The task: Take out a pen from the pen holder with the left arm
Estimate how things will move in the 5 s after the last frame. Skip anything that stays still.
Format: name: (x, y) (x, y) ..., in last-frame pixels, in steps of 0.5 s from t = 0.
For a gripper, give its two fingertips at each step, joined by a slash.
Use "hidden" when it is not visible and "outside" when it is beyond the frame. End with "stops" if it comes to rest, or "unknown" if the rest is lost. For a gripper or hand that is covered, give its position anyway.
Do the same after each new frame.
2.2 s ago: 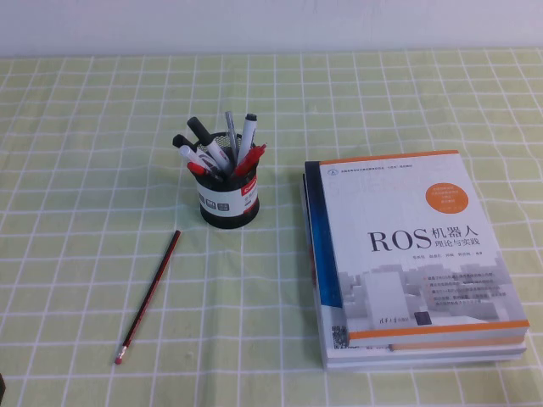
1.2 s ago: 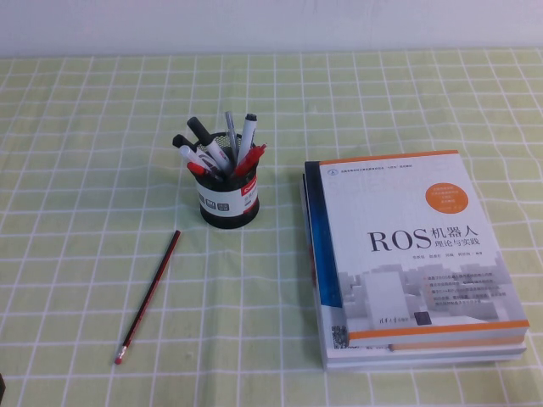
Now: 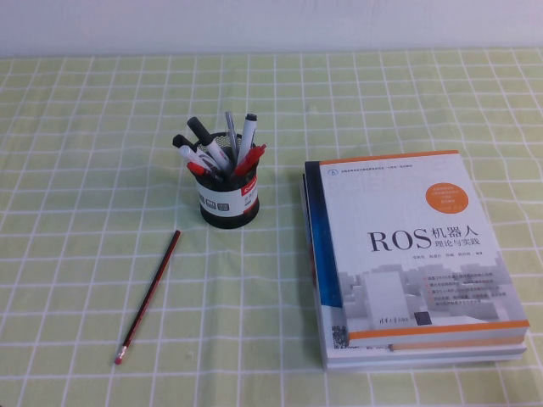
robot's left gripper: outside outside (71, 166)/(71, 166) (134, 186)/(134, 186) (143, 185)/(143, 185) (217, 176)/(230, 184) (226, 182)/(264, 206) (239, 146)/(272, 169) (252, 137)/(281, 158) (254, 134)/(276, 151) (261, 145)/(266, 148)

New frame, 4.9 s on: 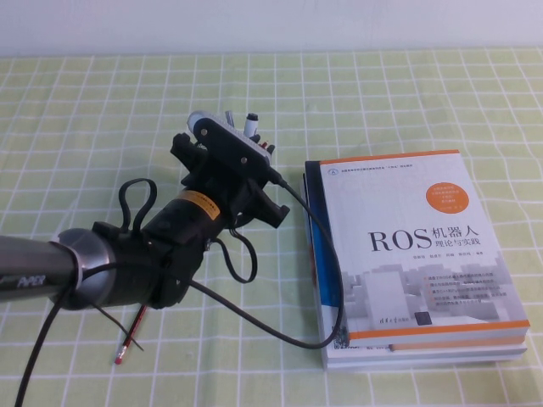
red pen: (243, 170) (243, 170) (243, 170) hidden hidden hidden hidden hidden hidden (222, 134) (176, 109)
robot's left gripper: (260, 145)/(268, 151) (265, 136)/(265, 136) (256, 99)/(256, 99) (250, 122)/(278, 143) (266, 135)/(293, 160) (257, 121)/(284, 145) (252, 127)/(278, 149) (264, 134)/(277, 146) (274, 134)/(276, 136) (253, 66)/(257, 68) outside/(216, 1)

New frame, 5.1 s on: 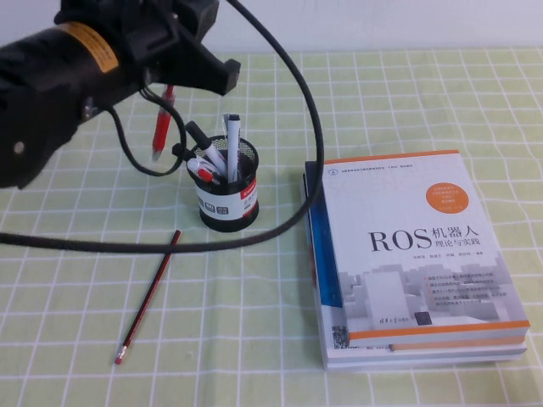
red pen: (167, 103) (168, 168) (168, 232) (169, 297) (167, 288) (177, 291) (177, 290) (173, 289) stops
robot's left gripper: (203, 11)/(208, 13) (170, 177)/(174, 178) (194, 248)/(197, 250) (210, 247)/(213, 249) (204, 240)/(207, 242) (200, 236)/(214, 242) (170, 237)/(187, 244) (89, 261)/(89, 261) (59, 301)/(59, 301) (41, 296)/(42, 296) outside

